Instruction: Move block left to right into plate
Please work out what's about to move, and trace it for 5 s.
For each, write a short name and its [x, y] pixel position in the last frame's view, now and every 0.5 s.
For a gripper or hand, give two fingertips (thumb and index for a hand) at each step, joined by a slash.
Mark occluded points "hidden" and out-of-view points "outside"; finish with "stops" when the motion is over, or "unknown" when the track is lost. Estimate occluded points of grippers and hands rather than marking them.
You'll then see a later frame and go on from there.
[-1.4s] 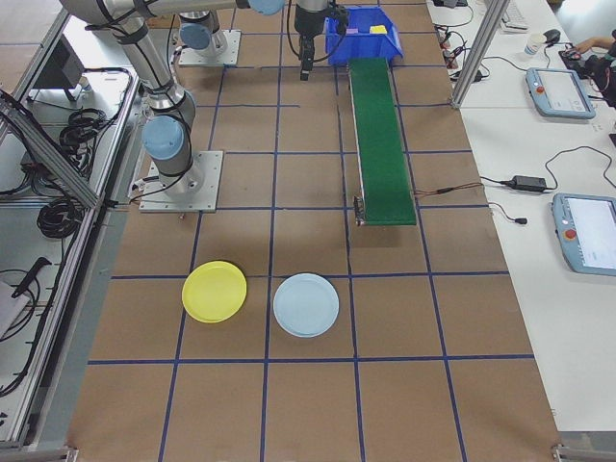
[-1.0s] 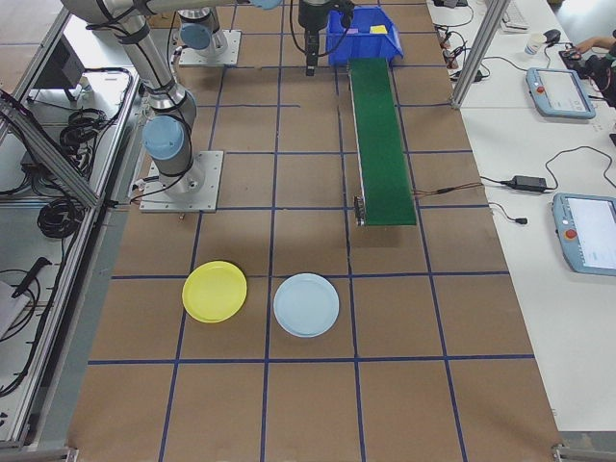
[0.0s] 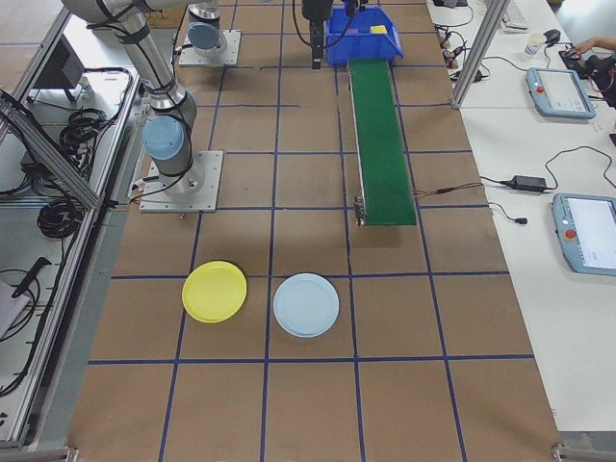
purple block: [352, 36] hidden hidden hidden hidden hidden hidden [372, 65] [373, 70] [374, 76] [375, 82]
robot's left gripper: outside/[364, 12] [353, 23]/[358, 35] [349, 33]/[355, 44] [356, 30]/[359, 37] [369, 5]/[372, 12] [371, 28]/[375, 34] [372, 47]/[376, 54] [373, 44]/[379, 56] [381, 11]/[386, 23] [383, 4]/[389, 16] [385, 21]/[390, 33]
robot's right gripper: [316, 50]/[317, 69] [315, 51]/[316, 70] [321, 58]/[322, 78] [330, 59]/[331, 79] [330, 58]/[331, 79] [331, 58]/[332, 80] [331, 59]/[331, 80] [331, 60]/[331, 81] [331, 61]/[331, 82] [337, 72]/[336, 93] [358, 90]/[357, 113]

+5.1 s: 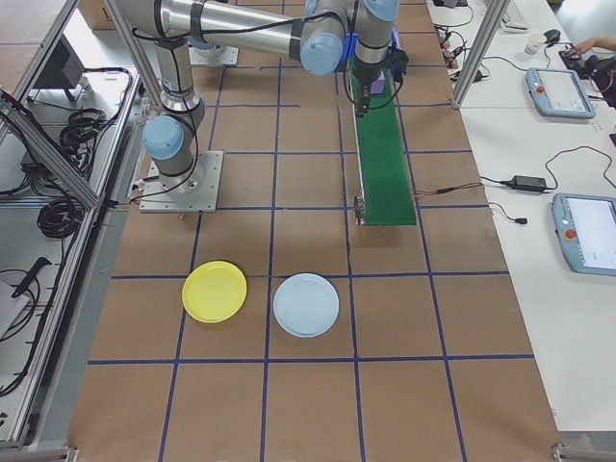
purple block: [375, 83] hidden hidden hidden hidden hidden hidden hidden hidden [383, 142] [384, 148]
yellow block: hidden hidden [386, 9] [380, 21] [371, 39] [366, 54] [368, 61] [371, 69] [372, 74] [373, 80] [374, 86]
robot's left gripper: [384, 23]/[390, 36] [379, 38]/[383, 48] [385, 15]/[389, 25] [387, 12]/[390, 21] [367, 44]/[371, 53] [368, 48]/[373, 58] [377, 23]/[382, 36] outside outside stops
robot's right gripper: [361, 93]/[360, 117] [377, 126]/[378, 151] [387, 139]/[388, 165] [391, 143]/[392, 169] [397, 150]/[398, 177] stops

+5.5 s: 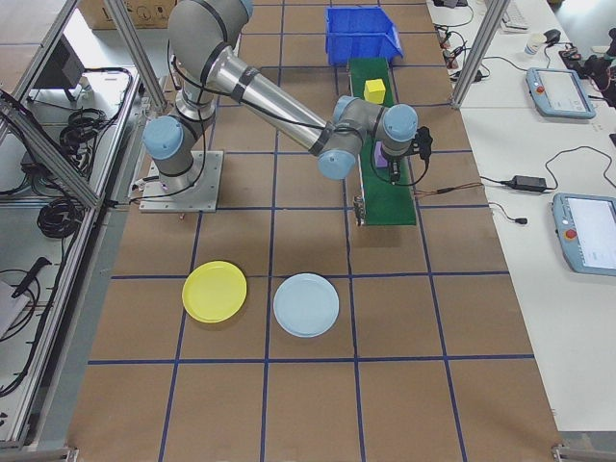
purple block: [385, 155] [386, 163] [387, 171] [388, 179] [375, 203] [349, 240] [322, 278] [309, 294] [303, 298] stops
yellow block: [374, 91] [376, 97] [377, 104] [378, 110] [379, 117] [380, 124] [381, 131] [382, 139] [383, 146] [384, 153] [385, 161]
robot's right gripper: [391, 148]/[394, 175] [392, 148]/[394, 175] [392, 150]/[395, 177] [392, 164]/[394, 188] [395, 181]/[397, 196] [380, 216]/[384, 232] [329, 274]/[330, 293] [309, 279]/[308, 303] [321, 262]/[319, 292] [363, 217]/[363, 245] [396, 181]/[397, 209]

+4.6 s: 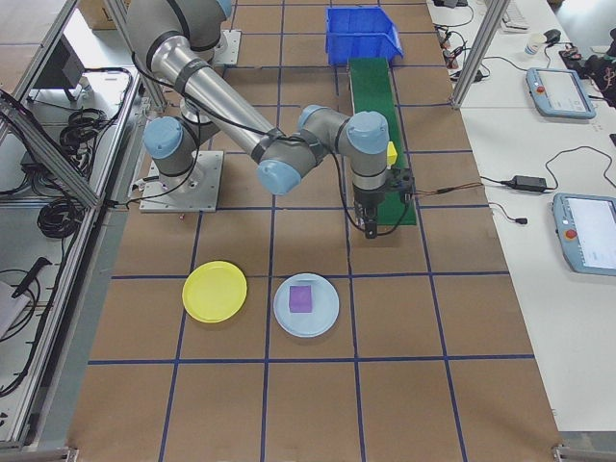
yellow block: [385, 155] [386, 163] [386, 172] [387, 180] [388, 188] [389, 197] [372, 212] [308, 234] [241, 256] [224, 274] [213, 293]
robot's right gripper: [373, 208]/[374, 235] [399, 174]/[401, 202] [405, 168]/[405, 195] [401, 164]/[403, 190] [396, 168]/[398, 194] [389, 190]/[389, 206] [375, 205]/[375, 219] [299, 223]/[297, 239] [238, 245]/[231, 262] [211, 273]/[202, 291] [228, 280]/[215, 309]

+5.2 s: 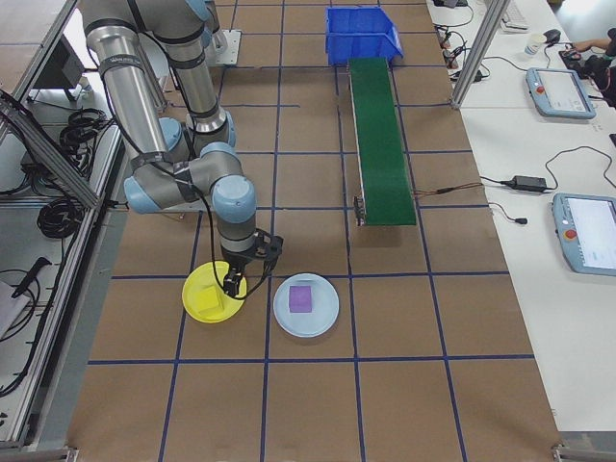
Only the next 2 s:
human hand: [577, 51]/[569, 49] [577, 51]/[569, 49] [581, 48]/[573, 46] [588, 43]/[581, 40] [595, 37]/[588, 34]
robot's right gripper: [247, 264]/[235, 294] [284, 211]/[274, 238] [322, 115]/[316, 136] [336, 65]/[334, 86] [338, 66]/[338, 86]

